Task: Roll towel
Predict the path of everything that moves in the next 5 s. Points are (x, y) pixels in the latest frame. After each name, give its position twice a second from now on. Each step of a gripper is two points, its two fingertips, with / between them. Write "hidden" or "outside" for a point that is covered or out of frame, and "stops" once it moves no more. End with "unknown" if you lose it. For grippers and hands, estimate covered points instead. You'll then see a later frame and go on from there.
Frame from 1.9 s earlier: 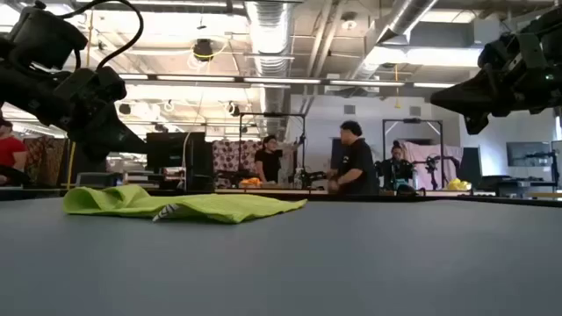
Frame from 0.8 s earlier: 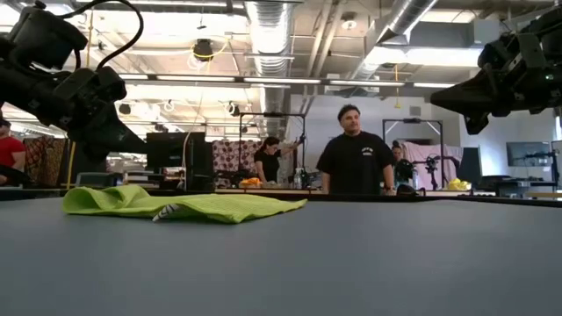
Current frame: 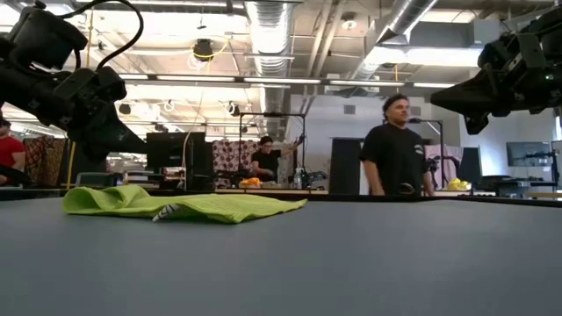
left gripper: (148, 152)/(148, 147) (148, 152)/(149, 147) (134, 154)/(147, 142) (120, 155)/(145, 136) (105, 157)/(142, 131) (116, 138)/(152, 120) (127, 118)/(162, 109) (146, 123)/(177, 118) (177, 165)/(201, 157) (209, 208)/(225, 196) (225, 224)/(233, 215)
right gripper: (430, 97)/(431, 101) (430, 97)/(431, 101) (425, 87)/(426, 90) (419, 77)/(421, 79) (414, 67)/(416, 68) (361, 70)/(364, 74) (308, 73)/(312, 79) (279, 90)/(283, 96) (284, 126)/(290, 131) (289, 162)/(297, 166) (296, 192)/(302, 195)

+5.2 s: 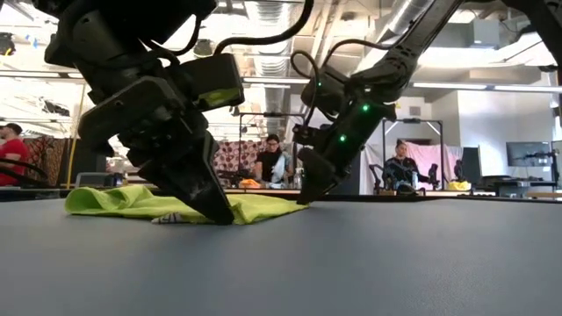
lime green towel: (182, 205) (203, 167) (215, 128) (199, 116) (177, 111) (193, 68) (228, 45) (165, 107) (127, 143) (119, 162) (116, 175)
left gripper: (227, 223)/(232, 218) (211, 110)/(216, 106) (197, 23)/(203, 21) outside outside outside outside (69, 0)/(75, 0) (84, 1)/(90, 0) (108, 48)/(113, 45) (115, 83)/(119, 78)
right gripper: (299, 202)/(304, 205) (309, 143)/(313, 145) (319, 82)/(324, 85) (308, 44)/(313, 47) (285, 15)/(289, 20) outside outside (305, 87)/(309, 92) (263, 115)/(267, 122) (239, 142)/(245, 147) (261, 158)/(274, 162)

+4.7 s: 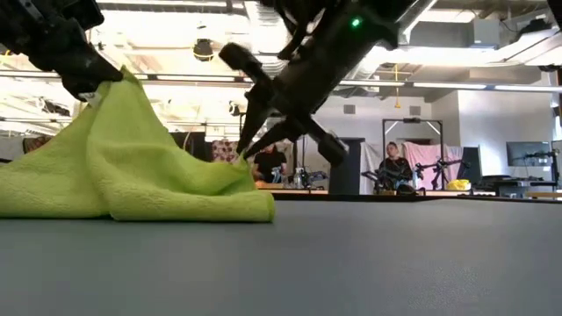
lime green towel: (119, 171) (115, 177) (111, 183) (109, 189) (110, 193) (110, 193) (108, 193) (131, 157) (172, 93) (205, 67) (219, 92)
left gripper: (118, 80)/(122, 75) (113, 85)/(118, 80) (109, 91)/(113, 84) (105, 107)/(110, 100) (103, 125)/(109, 118) (109, 128)/(114, 122) (103, 125)/(108, 119) (105, 45)/(111, 41) outside outside (148, 9)/(153, 5)
right gripper: (238, 153)/(244, 157) (276, 162)/(295, 166) (313, 170)/(345, 174) (298, 170)/(322, 176) (254, 166)/(260, 176) (238, 185)/(247, 190) (238, 198)/(245, 201) (233, 90)/(239, 93) outside outside (299, 11)/(303, 15)

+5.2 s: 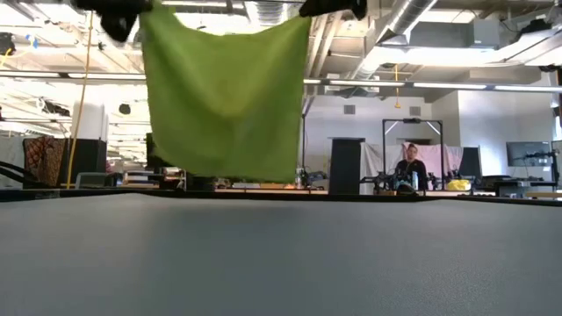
lime green towel: (225, 99) (200, 166) (180, 194) (189, 197) (195, 198) (192, 207) (193, 209) (193, 209) (193, 209) (217, 213) (221, 216)
left gripper: (148, 9)/(153, 5) (91, 68)/(96, 62) (95, 153)/(99, 147) (113, 162)/(118, 157) (121, 168)/(126, 163) (116, 177)/(125, 169) (136, 151)/(141, 146) (92, 199)/(104, 197) (67, 168)/(90, 175) (68, 200)/(90, 197) (95, 175)/(116, 172)
right gripper: (299, 11)/(303, 15) (328, 79)/(334, 84) (311, 154)/(315, 159) (314, 164)/(319, 168) (323, 169)/(328, 173) (311, 165)/(327, 170) (301, 149)/(323, 161) (307, 155)/(328, 163) (295, 194)/(312, 195) (327, 207)/(346, 208) (310, 176)/(330, 183)

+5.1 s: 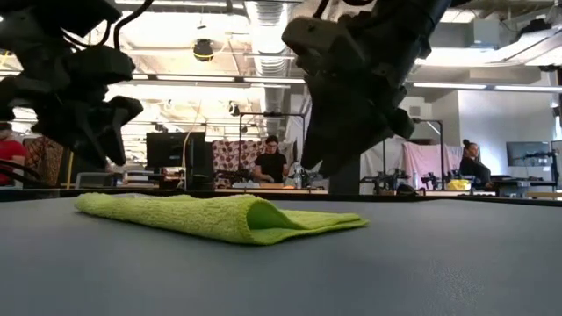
lime green towel: (220, 217) (220, 217) (241, 218) (245, 219) (245, 219) (245, 221) (239, 226) (230, 228) (218, 229) (192, 222) (167, 216)
left gripper: (102, 168)/(122, 164) (122, 195)/(135, 193) (165, 199)/(174, 196) (166, 167)/(184, 162) (204, 158)/(226, 155) (213, 216)/(249, 205) (168, 256)/(211, 237) (145, 260)/(181, 242) (124, 261)/(154, 244) (66, 251)/(92, 233) (9, 242)/(30, 222)
right gripper: (305, 168)/(324, 176) (324, 190)/(347, 199) (352, 194)/(371, 208) (333, 165)/(347, 175) (350, 186)/(370, 197) (359, 191)/(385, 204) (352, 189)/(379, 201) (352, 200)/(382, 212) (348, 211)/(381, 224) (302, 189)/(323, 200) (256, 168)/(264, 176)

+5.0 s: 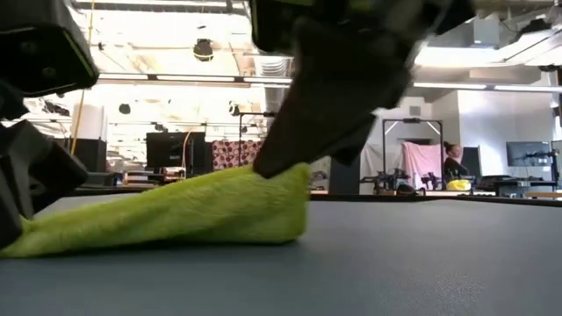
lime green towel: (167, 216) (135, 204) (114, 211) (100, 219) (97, 221) (97, 222) (99, 226) (102, 230) (107, 228) stops
left gripper: (9, 242)/(30, 222) (5, 157)/(20, 152) (0, 150)/(9, 146) (0, 158)/(5, 153) outside (0, 140)/(0, 140) (0, 182)/(16, 178) (0, 213)/(16, 207) (0, 215)/(4, 209) stops
right gripper: (256, 168)/(264, 176) (227, 167)/(235, 177) (208, 195)/(206, 203) (205, 222)/(196, 229) (203, 224)/(193, 230) (204, 224)/(193, 230) (204, 224)/(192, 230) (205, 222)/(187, 229) (209, 210)/(189, 212) (210, 200)/(191, 194) (208, 195)/(186, 183)

